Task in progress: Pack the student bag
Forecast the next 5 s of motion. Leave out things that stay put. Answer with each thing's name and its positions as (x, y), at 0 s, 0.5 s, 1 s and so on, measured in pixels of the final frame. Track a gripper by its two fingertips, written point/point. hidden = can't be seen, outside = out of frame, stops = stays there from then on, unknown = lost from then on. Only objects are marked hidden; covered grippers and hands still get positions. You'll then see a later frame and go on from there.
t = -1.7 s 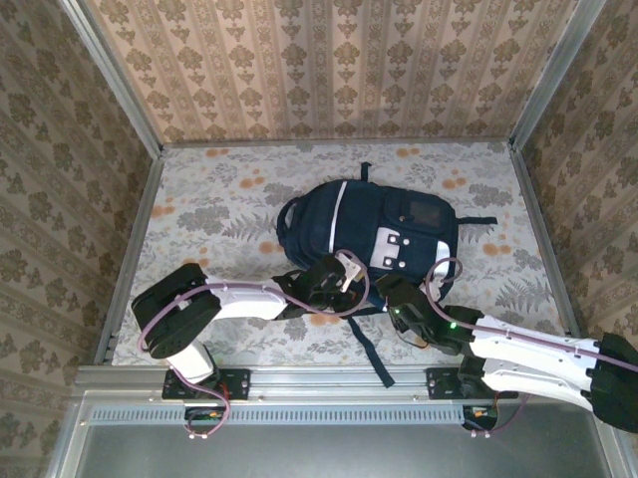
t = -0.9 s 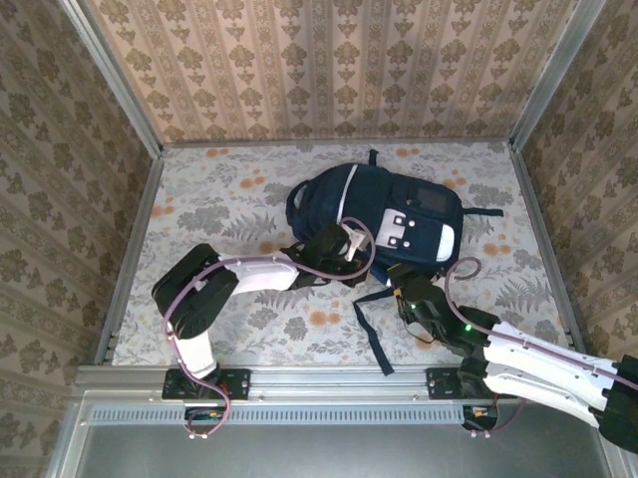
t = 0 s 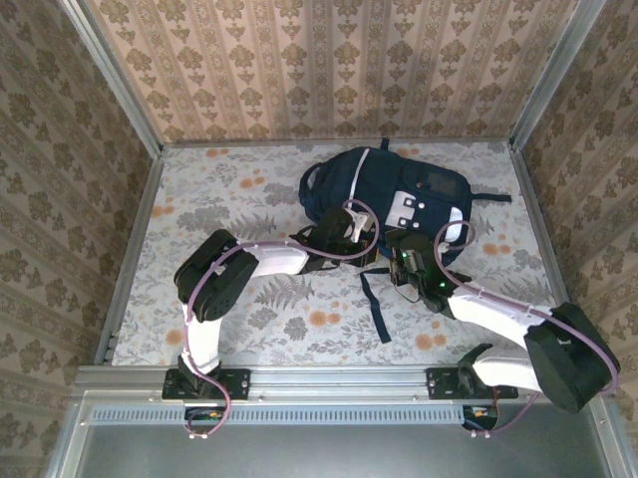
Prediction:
navy blue backpack: (388, 203) (386, 202) (373, 204) (365, 206) (363, 209) (361, 212) (360, 215) (362, 217) stops
robot's left gripper: (376, 254)/(377, 254) (372, 259)/(372, 259) (356, 262)/(356, 262) (345, 262)/(345, 262) (328, 264)/(328, 264) (321, 268)/(321, 268) (338, 283)/(338, 283) (351, 288)/(351, 288) (353, 290)/(353, 290) (345, 287)/(345, 287) (326, 285)/(326, 285)
robot's right gripper: (389, 237)/(392, 259) (393, 245)/(393, 246) (378, 246)/(379, 247) (378, 246)/(378, 247) (380, 248)/(381, 249) (384, 245)/(385, 246) (390, 238)/(402, 248) (373, 263)/(383, 275) (365, 262)/(370, 270) (368, 263)/(369, 264) (371, 263)/(371, 264)

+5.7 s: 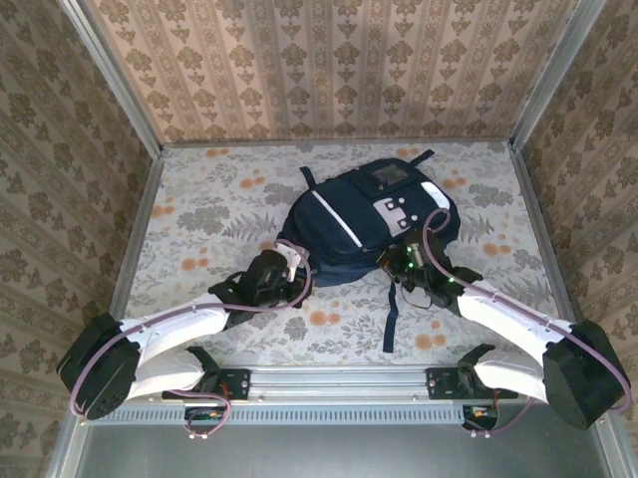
navy blue backpack: (367, 221) (370, 222) (374, 227) (375, 227) (375, 228) (376, 228) (376, 228) (377, 230) (380, 232) (384, 235) (385, 235)
robot's left gripper: (310, 282)/(310, 282) (320, 292)/(320, 292) (345, 302)/(345, 302) (354, 305)/(354, 305) (350, 303)/(350, 304) (340, 296)/(340, 296) (320, 293)/(320, 293) (312, 288)/(312, 288) (335, 298)/(335, 298) (357, 308)/(357, 308) (362, 309)/(362, 309)
robot's right gripper: (382, 259)/(382, 260) (387, 244)/(399, 251) (377, 265)/(385, 276) (381, 271)/(386, 286) (380, 278)/(381, 279) (383, 279)/(383, 280) (385, 277)/(386, 278) (395, 271)/(396, 272) (405, 274)/(414, 283) (383, 289)/(391, 301) (380, 288)/(386, 298)

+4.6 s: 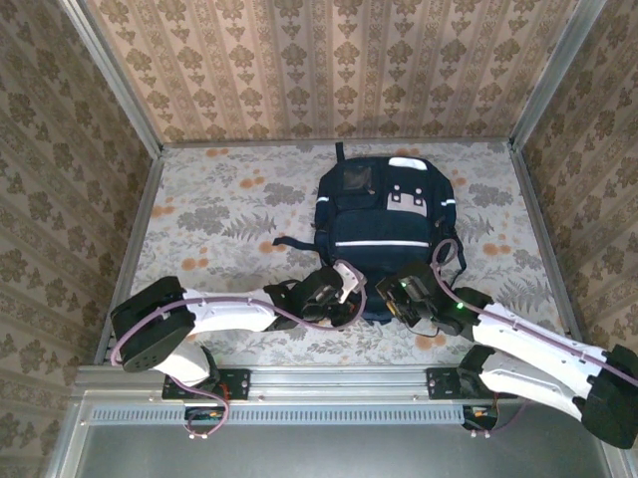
robot's left gripper: (360, 309)/(360, 309) (362, 309)/(362, 309) (351, 301)/(351, 301) (329, 292)/(329, 292) (315, 284)/(315, 284) (320, 289)/(320, 289) (340, 299)/(340, 299) (356, 306)/(356, 306) (365, 310)/(365, 310) stops
robot's right gripper: (380, 289)/(389, 302) (381, 289)/(385, 296) (383, 291)/(384, 292) (383, 288)/(384, 289) (374, 286)/(375, 286) (401, 285)/(402, 285) (412, 276)/(421, 283) (388, 287)/(394, 297) (383, 287)/(389, 302) (387, 291)/(389, 298) (391, 293)/(391, 294)

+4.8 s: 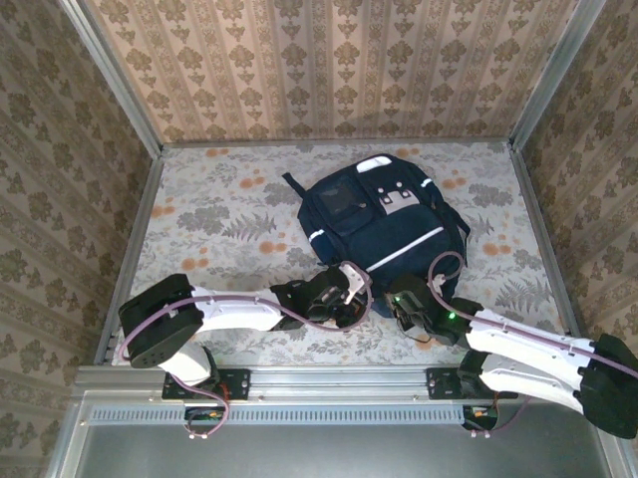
navy blue backpack: (384, 234) (385, 233) (385, 233) (384, 234) (385, 235) (386, 236) (386, 236) (386, 236) (385, 235) (384, 232) (367, 230)
robot's left gripper: (364, 310)/(364, 310) (355, 302)/(355, 302) (337, 292)/(337, 292) (334, 289)/(334, 289) (344, 298)/(344, 298) (353, 302)/(353, 302) (353, 302)/(353, 302) (351, 298)/(351, 298) (335, 287)/(335, 287) (321, 271)/(321, 271) (254, 233)/(289, 234)
robot's right gripper: (388, 294)/(389, 295) (393, 291)/(393, 292) (394, 290)/(395, 291) (392, 287)/(398, 295) (372, 292)/(379, 304) (373, 291)/(380, 306) (378, 298)/(378, 299) (380, 296)/(380, 297) (381, 296)/(381, 297) (374, 290)/(375, 291) (312, 284)/(326, 292)

